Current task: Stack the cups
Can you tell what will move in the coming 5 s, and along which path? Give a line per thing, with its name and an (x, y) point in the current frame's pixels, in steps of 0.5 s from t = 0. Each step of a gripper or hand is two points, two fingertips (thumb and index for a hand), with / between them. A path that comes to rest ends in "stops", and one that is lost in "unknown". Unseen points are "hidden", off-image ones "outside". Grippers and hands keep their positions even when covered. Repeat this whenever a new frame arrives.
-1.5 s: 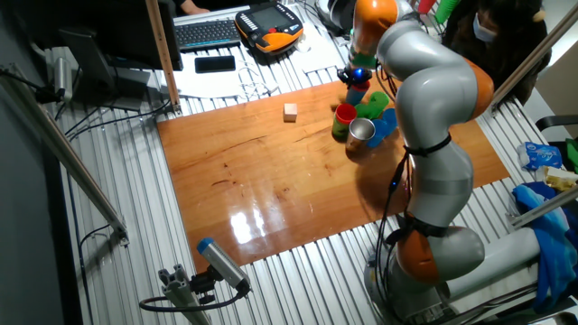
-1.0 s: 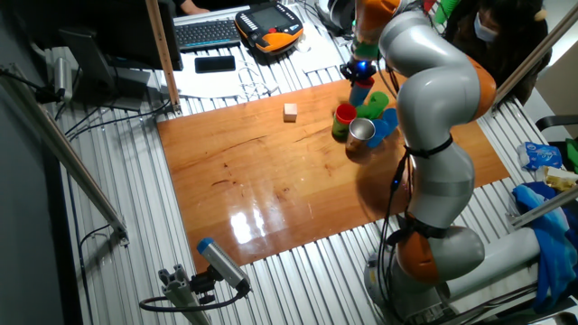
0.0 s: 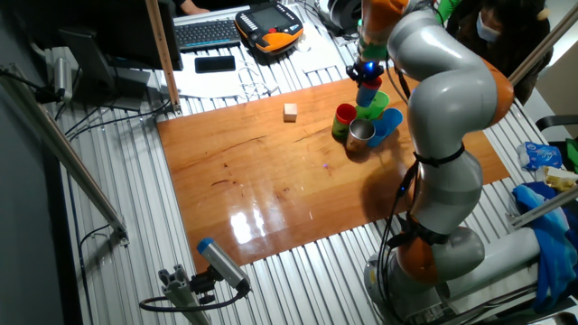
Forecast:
blue outer cup: (367, 94) (367, 98) (367, 103) (364, 112) (362, 116) stops
red plastic cup: (369, 89) (369, 94) (369, 99) (366, 109) (364, 115) stops
gripper: (356, 87)/(358, 87) (356, 91)/(357, 91) (357, 96)/(358, 96) (354, 101)/(356, 101) (353, 100)/(356, 100) (350, 98)/(360, 98) (352, 93)/(365, 93) (356, 90)/(369, 90) (359, 95)/(371, 95) (361, 97)/(370, 97) (365, 98)/(366, 98)

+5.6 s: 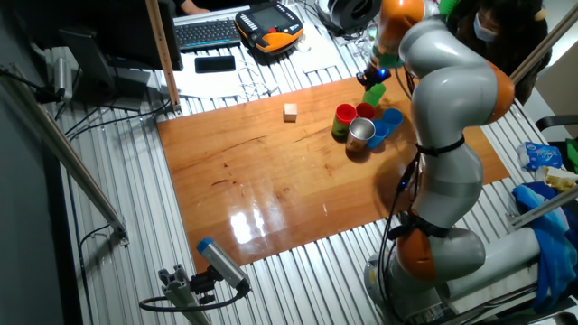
green plastic cup: (373, 97) (373, 90) (374, 88) (372, 93) (370, 99) (367, 106) (365, 113) stops

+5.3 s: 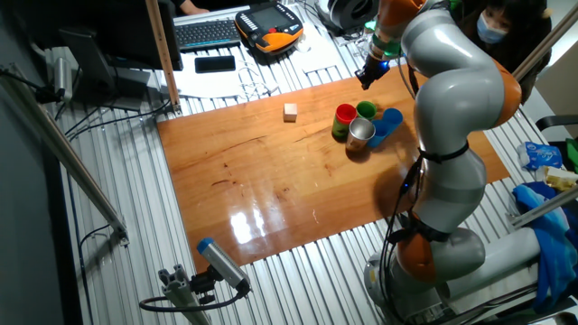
blue plastic cup: (377, 134) (377, 134) (377, 134) (377, 134) (377, 134) (377, 134) (377, 134) (377, 134) (377, 133) (378, 128) (380, 122)
gripper: (362, 88)/(363, 88) (371, 95)/(377, 92) (377, 103)/(383, 99) (380, 109)/(385, 105) (380, 115)/(385, 110) (380, 118)/(385, 114) (380, 121)/(385, 117) (380, 124)/(385, 120) (380, 126)/(384, 122) (381, 121)/(382, 120) (383, 112)/(384, 111)

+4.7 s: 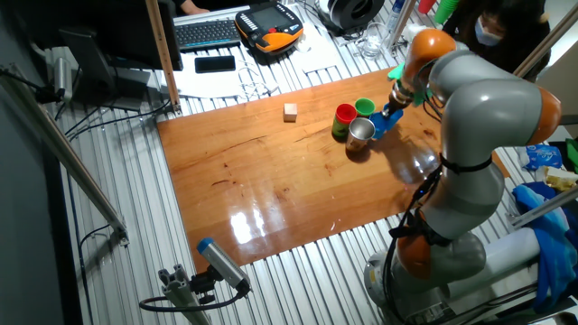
blue plastic cup: (378, 125) (382, 119) (385, 112) (389, 106) (385, 100) (374, 96) (367, 96) (362, 98) (357, 99) stops
blue plastic cup: (390, 116) (394, 110) (398, 103) (402, 98) (400, 95) (391, 94) (384, 96) (380, 99) (375, 102) stops
gripper: (382, 117)/(383, 117) (385, 108)/(386, 107) (390, 102)/(390, 101) (394, 97)/(395, 96) (390, 91)/(391, 90) (381, 88)/(382, 87) (371, 88)/(372, 88) (366, 92)/(368, 92) stops

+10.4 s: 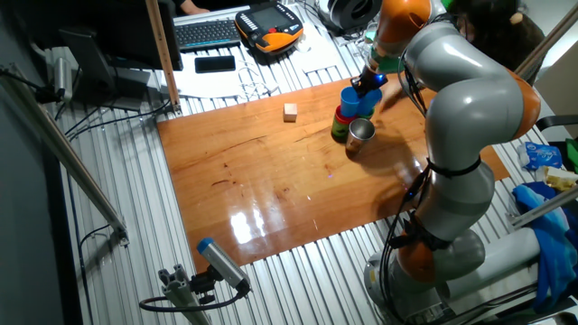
blue plastic cup: (350, 103) (344, 117) stops
human hand on the right: (380, 110)/(373, 99) outside (491, 33)/(489, 25) (489, 35)/(487, 26) (485, 36)/(483, 28) (481, 37)/(481, 29) (480, 43)/(481, 37) (478, 39)/(481, 31) stops
gripper: (357, 96)/(360, 96) (357, 96)/(360, 96) (356, 96)/(359, 96) (352, 99)/(359, 98) (351, 98)/(359, 97) (344, 100)/(353, 100) (349, 97)/(362, 97) (352, 98)/(365, 100) (352, 98)/(365, 102) (350, 101)/(361, 105) (349, 103)/(360, 108)

